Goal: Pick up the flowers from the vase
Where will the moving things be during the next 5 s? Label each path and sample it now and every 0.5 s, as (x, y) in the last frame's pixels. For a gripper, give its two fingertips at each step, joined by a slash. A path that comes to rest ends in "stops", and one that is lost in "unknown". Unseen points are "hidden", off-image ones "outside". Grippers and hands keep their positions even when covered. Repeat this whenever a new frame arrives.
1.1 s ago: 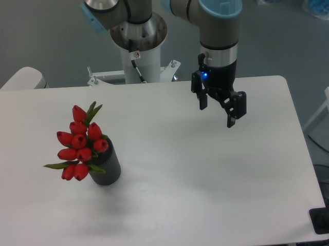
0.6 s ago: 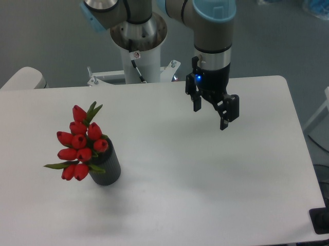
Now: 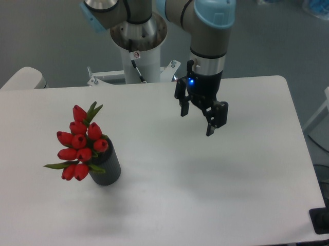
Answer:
gripper: (210, 133)/(186, 115) (186, 138)/(163, 119) (153, 136)/(130, 116) (128, 136)/(104, 115) (114, 141)/(92, 119) (110, 148)/(90, 126) (105, 152)/(86, 129) (102, 154)/(83, 130) (98, 153)/(80, 130) (97, 155)/(80, 133) (94, 156)/(81, 139)

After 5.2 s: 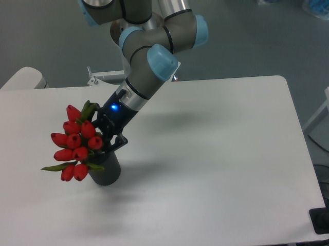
red tulip bouquet: (78, 145) (78, 144) (78, 143) (76, 137) (73, 123) (69, 110) (72, 102) (88, 97) (154, 95) (220, 114) (242, 127)
dark ribbed cylindrical vase: (101, 160) (101, 160) (101, 160) (101, 159) (101, 157) (101, 155) (103, 152) stops
gripper: (93, 155)/(81, 140) (91, 154)/(82, 143) (90, 153)/(83, 143) (96, 149)/(88, 140) (91, 138)/(82, 129) (79, 125)/(69, 115) (80, 121)/(69, 110) (93, 118)/(81, 108) (149, 113)/(135, 104) (217, 131)/(203, 125) (244, 144)/(232, 139)

